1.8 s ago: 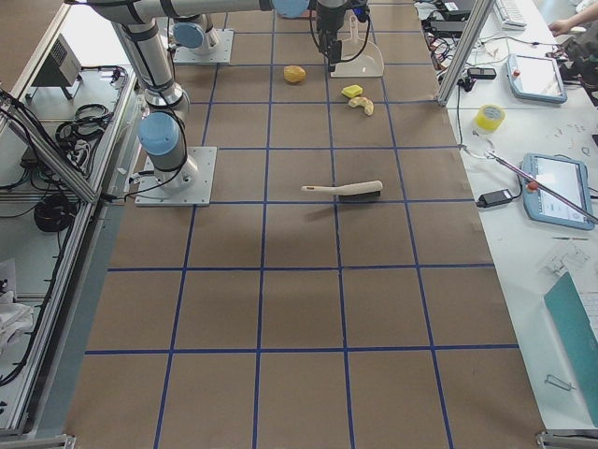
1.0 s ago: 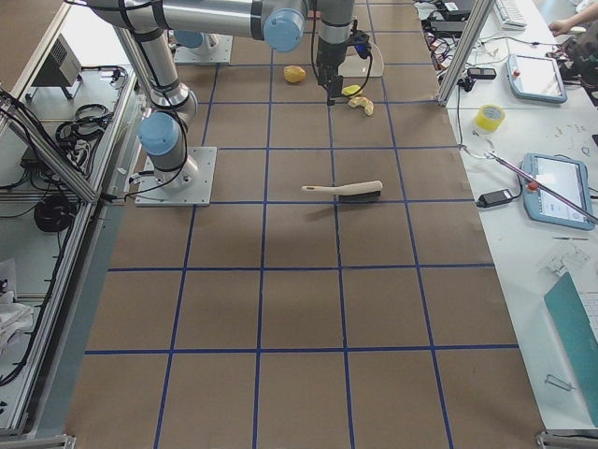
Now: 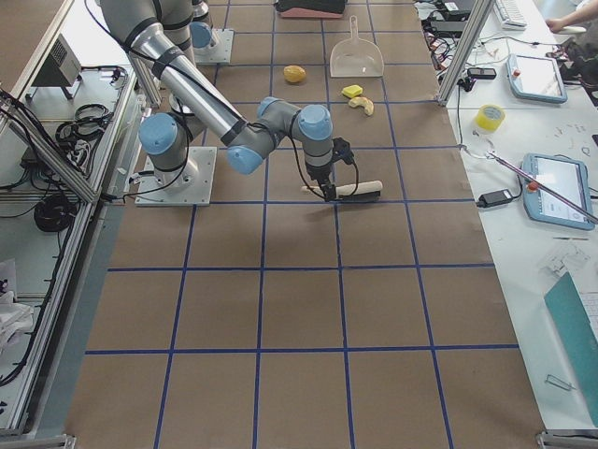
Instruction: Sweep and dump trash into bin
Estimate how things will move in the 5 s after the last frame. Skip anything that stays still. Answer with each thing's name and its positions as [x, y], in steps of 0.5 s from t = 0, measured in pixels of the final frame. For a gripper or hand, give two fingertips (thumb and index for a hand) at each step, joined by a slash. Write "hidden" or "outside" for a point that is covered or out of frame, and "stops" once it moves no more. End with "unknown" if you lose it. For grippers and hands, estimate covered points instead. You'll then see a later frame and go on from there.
beige hand brush: [350, 190] [350, 190] [350, 190] [350, 188] [349, 182] [354, 160] [358, 137] [348, 110] [353, 107] [359, 105] [358, 92]
robot's left gripper: outside outside/[338, 9] [359, 15]/[341, 20] [360, 30]/[343, 32] [359, 33]/[344, 34] [356, 33]/[349, 34] stops
robot's right gripper: [315, 180]/[328, 200] [316, 178]/[326, 199] [310, 181]/[320, 200] [313, 187]/[318, 198] [315, 189]/[318, 195] [323, 179]/[326, 185] [324, 133]/[326, 138] [316, 103]/[316, 108] [324, 99]/[325, 104] [328, 98]/[328, 103] [329, 88]/[329, 92]

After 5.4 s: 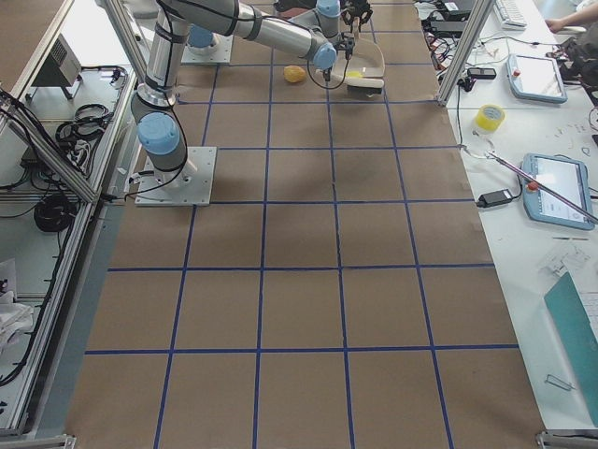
beige hand brush: [358, 83] [355, 68] [346, 66] [337, 66] [328, 66] [311, 68] [292, 70] [292, 68] [291, 66] [291, 63] [291, 56]
beige dustpan: [358, 55] [358, 55] [348, 53] [336, 51] [325, 48] [314, 50] [304, 52] stops
yellow sponge piece: [353, 75] [351, 60] [341, 55] [330, 51] [318, 48] [308, 49] [298, 51] stops
pale curved pastry piece: hidden hidden hidden hidden [326, 54] [318, 56] [309, 59] stops
orange potato-like lump: [294, 74] [294, 74] [294, 74] [294, 74] [294, 74] [294, 74] [294, 74] [296, 68] [297, 63] [299, 58] [305, 54]
robot's left gripper: [359, 33]/[352, 33] [359, 33]/[352, 33] [358, 32]/[352, 33] [356, 27]/[349, 28] [334, 24]/[327, 24] [313, 31]/[306, 31] [308, 31]/[301, 32] stops
robot's right gripper: [328, 76]/[327, 81] [325, 61]/[324, 66] [319, 46]/[318, 51] [318, 50]/[317, 55] [303, 50]/[302, 55] [271, 55]/[269, 60] [261, 58]/[260, 63] [259, 63]/[258, 68] [262, 61]/[260, 65] [263, 49]/[261, 54] [262, 36]/[260, 41]

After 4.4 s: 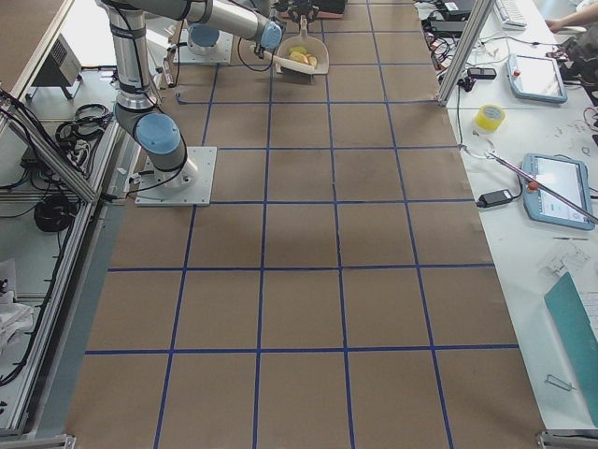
beige hand brush: [291, 65] [291, 58] [292, 52] [297, 54] [311, 67] [340, 102] [368, 137] [376, 174] [375, 182] [374, 189] [372, 192]
beige dustpan: [303, 52] [303, 52] [304, 52] [308, 47] [311, 43] hidden hidden hidden hidden hidden hidden
pale curved pastry piece: [309, 59] [312, 58] [314, 58] [319, 53] [322, 50] hidden hidden hidden hidden hidden hidden
orange potato-like lump: [298, 59] [304, 55] [309, 50] [314, 44] [318, 39] hidden hidden hidden hidden hidden hidden
robot's left gripper: [307, 31]/[301, 32] [308, 31]/[301, 31] [308, 31]/[302, 31] [310, 29]/[304, 29] [316, 16]/[309, 17] outside outside outside outside outside outside
robot's right gripper: [263, 53]/[261, 58] [263, 37]/[261, 42] [263, 39]/[261, 44] [263, 39]/[261, 43] [279, 51]/[278, 55] [313, 84]/[313, 89] [333, 127]/[333, 132] [340, 165]/[341, 171] [340, 183]/[341, 189] stops

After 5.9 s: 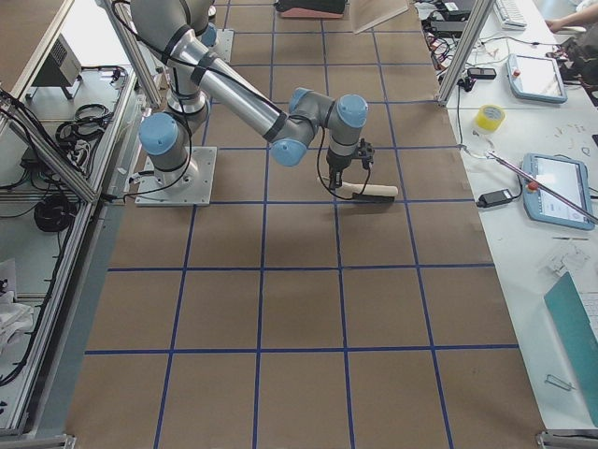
beige dustpan: [377, 11] [367, 30] [358, 49] [356, 53] stops
human hand: [551, 30]/[546, 23] [551, 30]/[546, 23] [551, 30]/[546, 23] [551, 30]/[546, 23] [551, 30]/[546, 23] [551, 30]/[546, 23] [551, 30]/[546, 23] [547, 17]/[542, 12] outside outside outside
robot's left gripper: outside [363, 16]/[356, 17] [357, 28]/[350, 29] [355, 32]/[349, 33] [361, 25]/[347, 27] [348, 4]/[330, 10] outside outside outside stops
robot's right gripper: [331, 183]/[331, 189] [330, 182]/[331, 191] [330, 180]/[331, 194] [329, 180]/[330, 196] [325, 180]/[326, 197] [324, 178]/[324, 195] [325, 175]/[324, 193] [325, 173]/[324, 191] [327, 171]/[326, 190] [335, 160]/[334, 182] [342, 108]/[344, 129]

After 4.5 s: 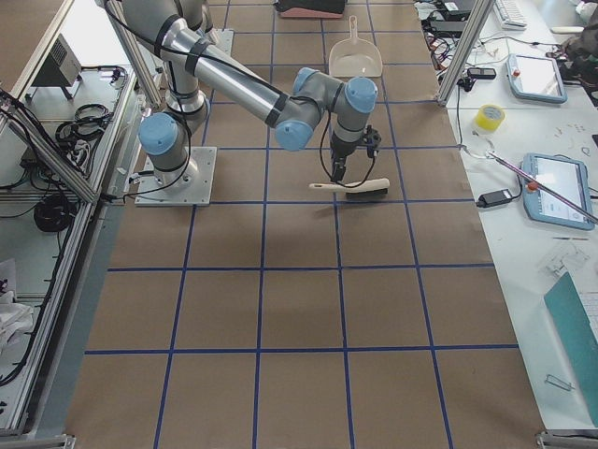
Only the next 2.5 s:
robot's right gripper: [335, 159]/[334, 181] [342, 106]/[344, 127] [329, 59]/[331, 79] [314, 53]/[316, 71] [321, 51]/[325, 69] [324, 50]/[329, 69]

